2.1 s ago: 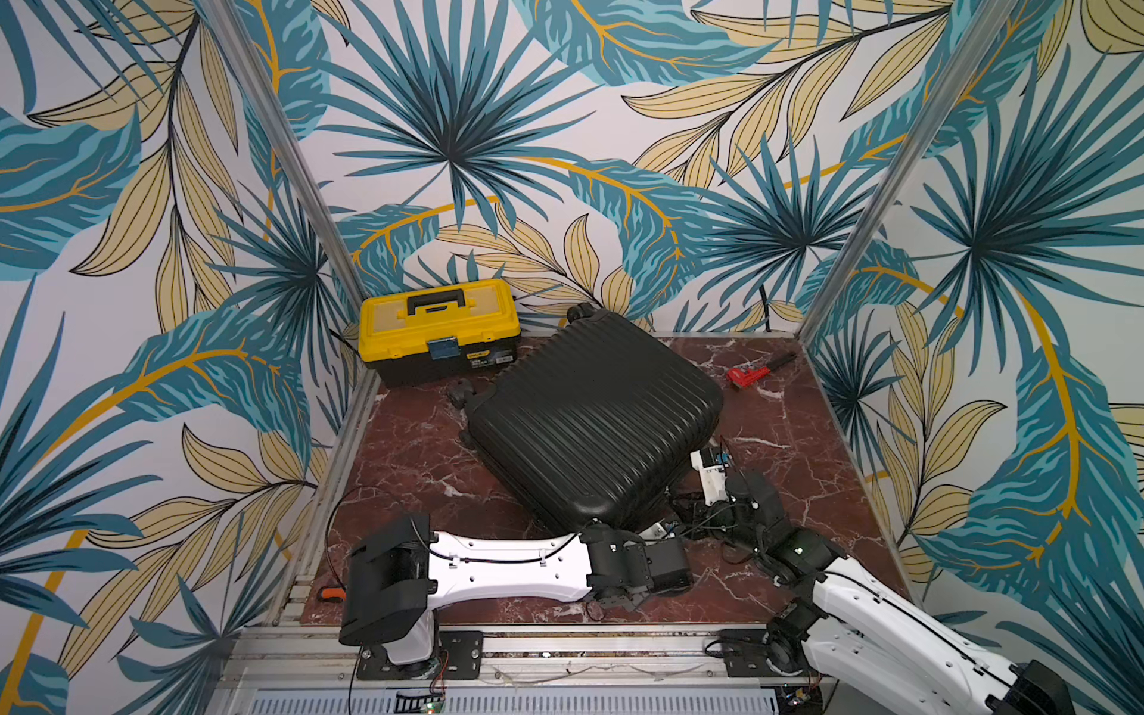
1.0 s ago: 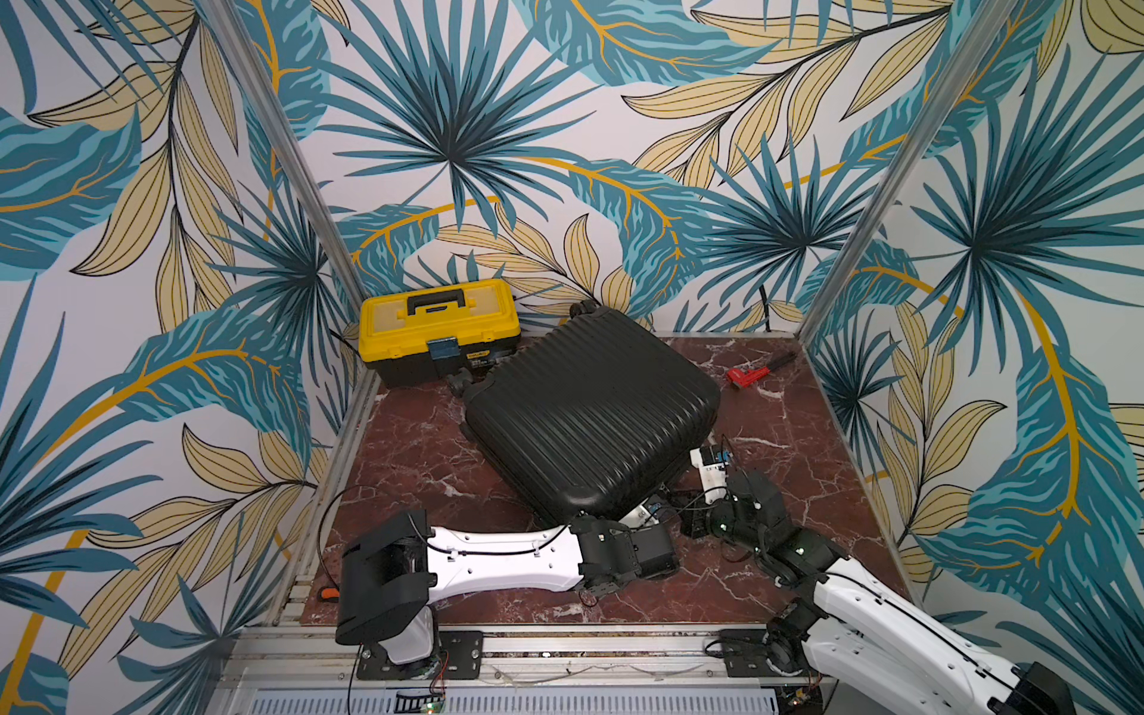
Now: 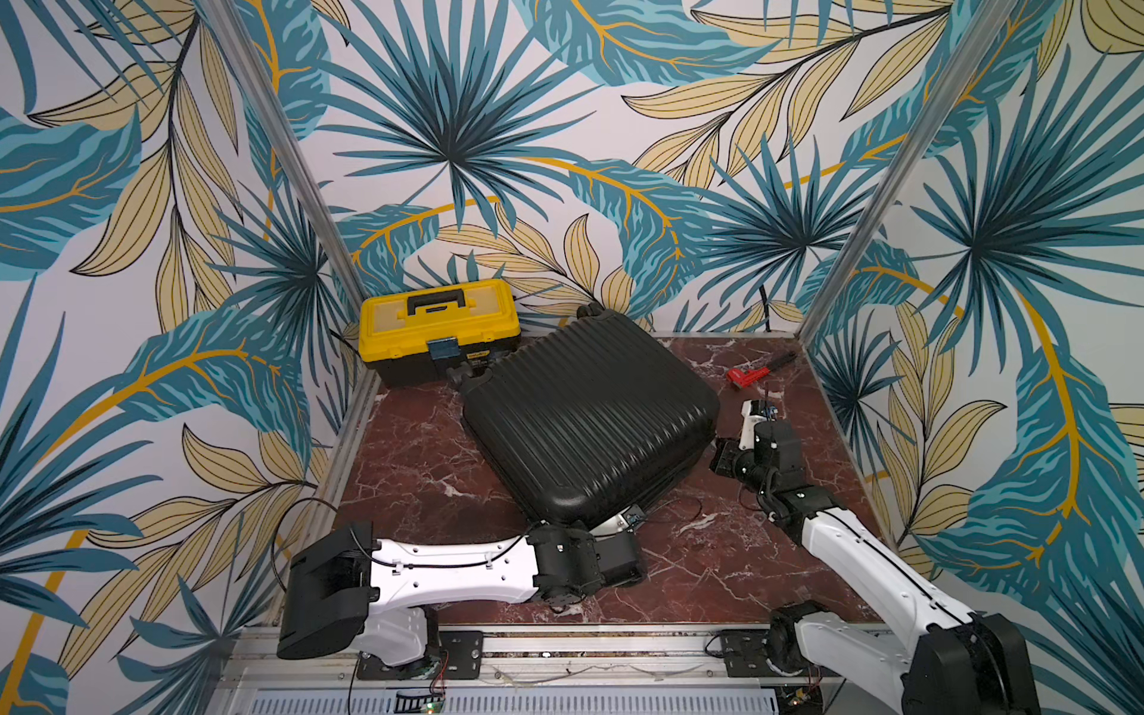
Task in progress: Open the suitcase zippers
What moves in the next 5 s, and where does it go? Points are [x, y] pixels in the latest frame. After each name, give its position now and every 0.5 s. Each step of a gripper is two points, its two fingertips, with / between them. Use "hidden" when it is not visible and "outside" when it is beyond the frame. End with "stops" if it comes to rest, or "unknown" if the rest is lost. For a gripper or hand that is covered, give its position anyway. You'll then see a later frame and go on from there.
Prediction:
black hard-shell suitcase: [590, 418] [597, 420] [629, 408] [631, 399] stops
left gripper: [617, 518]/[624, 520] [611, 515]/[618, 517] [599, 492]/[606, 496] [570, 468]/[576, 475] [575, 485]/[582, 494] [577, 471]/[584, 477] [572, 468]/[580, 473] [551, 465]/[557, 472] [548, 467]/[553, 474] [566, 467]/[573, 472] [571, 464]/[578, 469]
right gripper: [717, 443]/[711, 467] [729, 461]/[726, 488] [737, 495]/[735, 522] [700, 510]/[701, 537] [677, 511]/[679, 533] [679, 513]/[681, 534] [684, 512]/[685, 533] [701, 505]/[697, 529] [708, 503]/[703, 527] [697, 505]/[697, 529] [693, 508]/[693, 531]

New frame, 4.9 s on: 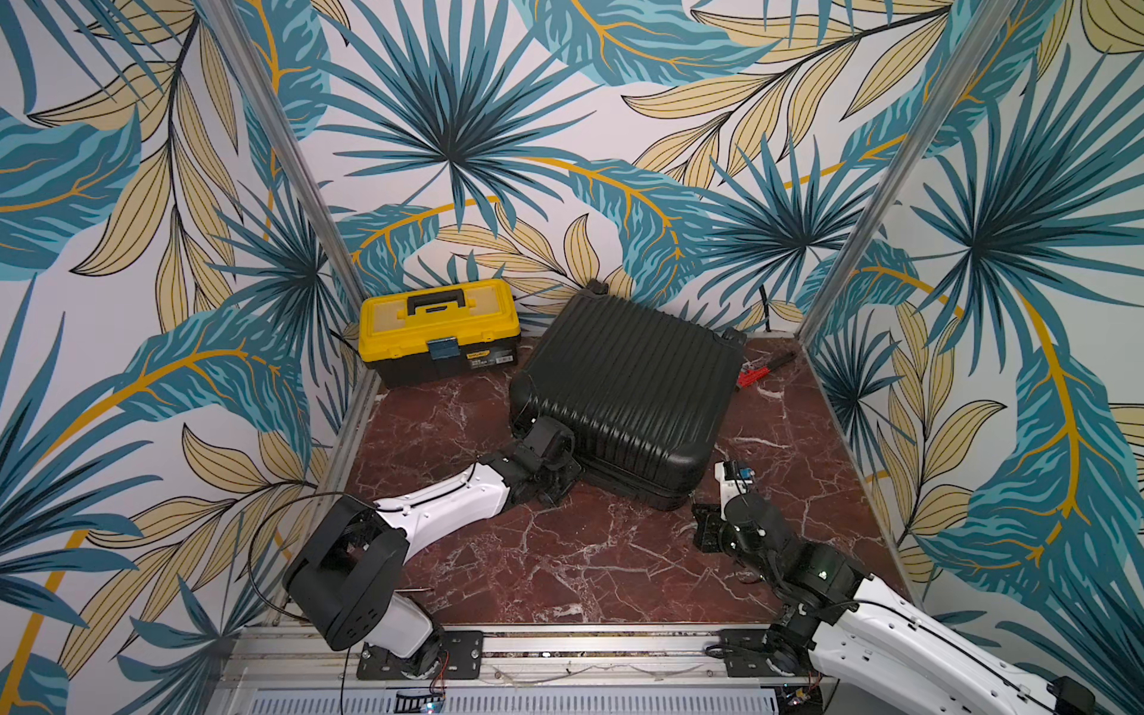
left gripper: [570, 465]/[577, 470] [575, 460]/[582, 465] [571, 458]/[578, 463] [557, 363]/[560, 374] [553, 353]/[553, 366] [552, 363]/[552, 374] [554, 381]/[554, 391] [556, 383]/[556, 393] [556, 381]/[556, 392] [557, 357]/[557, 368] [556, 346]/[556, 357]
right gripper: [693, 508]/[693, 531] [689, 508]/[690, 531] [695, 503]/[693, 528] [726, 406]/[726, 421] [736, 352]/[738, 366] [737, 361]/[740, 372] [770, 463]/[772, 477] [745, 467]/[751, 477] [741, 461]/[744, 472] [750, 431]/[752, 444] [750, 424]/[752, 436]

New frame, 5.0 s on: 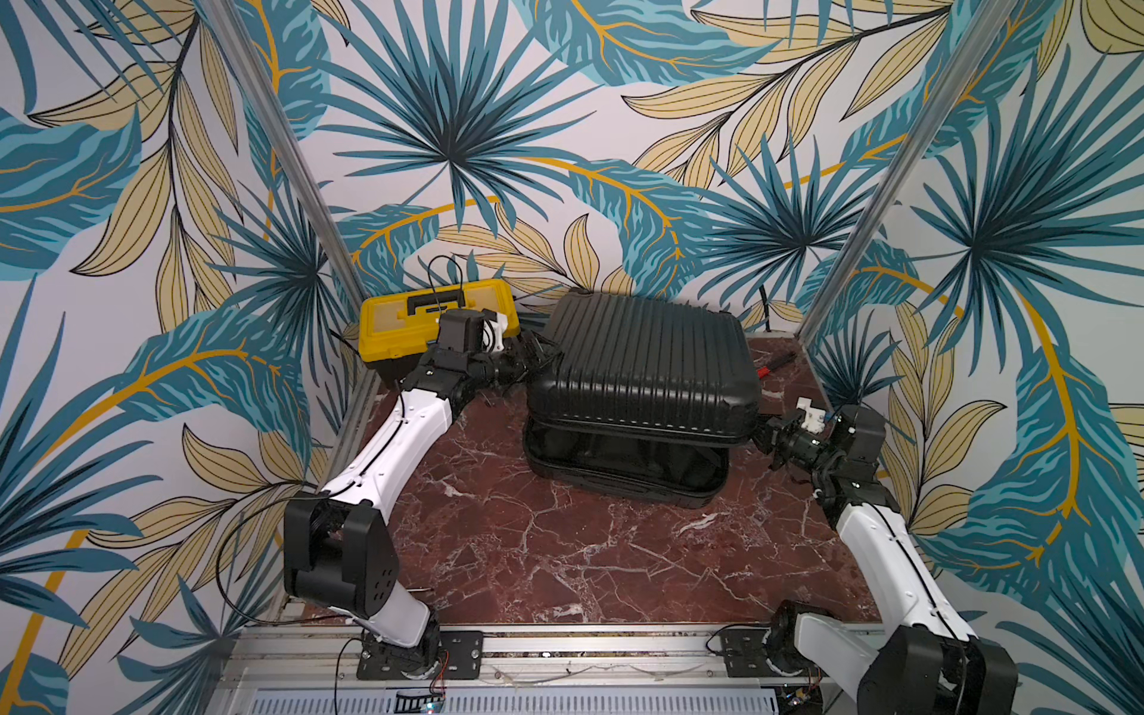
black hard-shell suitcase: [642, 397] [640, 396] [641, 391] [643, 384] [645, 377] [646, 362] [647, 356] [647, 356] [656, 333] [658, 317] [659, 324]
left gripper: [556, 347]/[556, 357] [556, 342]/[556, 352] [544, 336]/[544, 353] [524, 330]/[525, 357] [533, 357]/[533, 392] [592, 446]/[580, 479] [626, 477]/[608, 506] [624, 420]/[611, 443] [621, 427]/[608, 449] [628, 431]/[615, 452] [631, 434]/[618, 455]
right gripper: [751, 424]/[753, 436] [746, 422]/[747, 435] [743, 406]/[746, 418] [742, 380]/[747, 391] [742, 361]/[747, 372] [741, 346]/[746, 356] [740, 335]/[745, 346] [740, 332]/[745, 343] [750, 288]/[753, 300] [737, 260]/[742, 272] [741, 269]/[745, 281]

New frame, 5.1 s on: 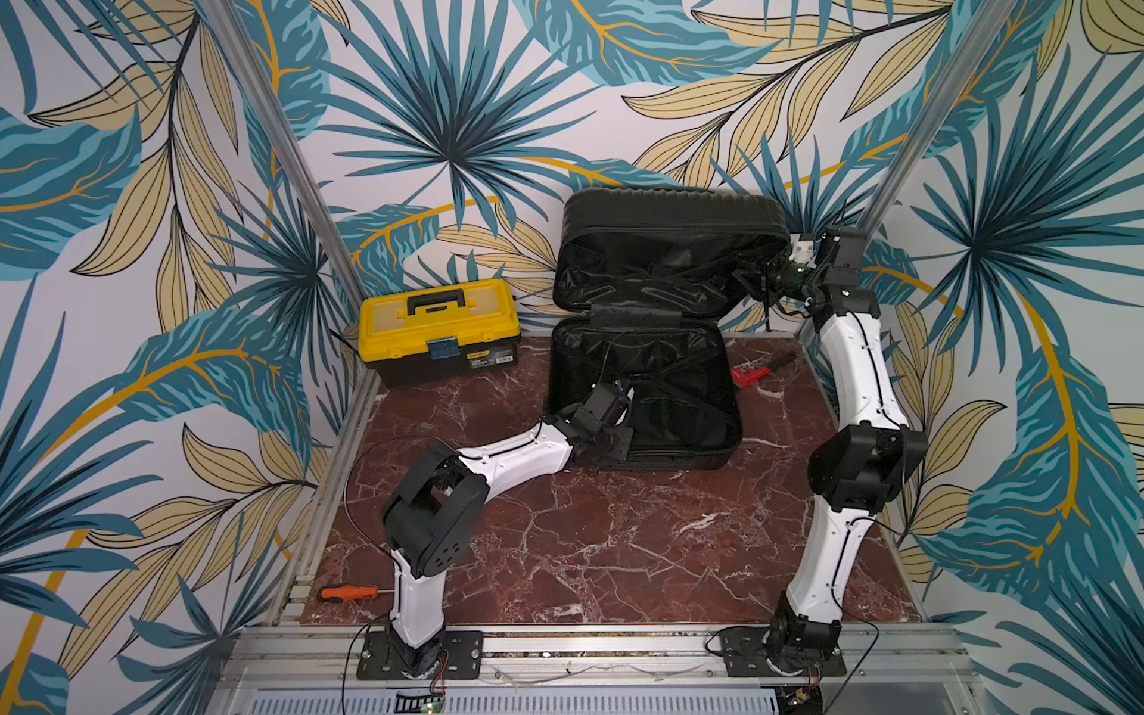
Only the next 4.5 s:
left gripper: [631, 434]/[618, 456] [630, 453]/[618, 474] [618, 449]/[607, 471] [573, 418]/[565, 440] [514, 388]/[512, 411] [463, 433]/[465, 453] [473, 433]/[474, 458] stops
right gripper: [742, 270]/[745, 282] [745, 237]/[749, 253] [748, 240]/[749, 261] [763, 297]/[759, 321] [771, 387]/[761, 411] [758, 422]/[749, 446] [746, 439]/[744, 458] [738, 435]/[736, 455] stops

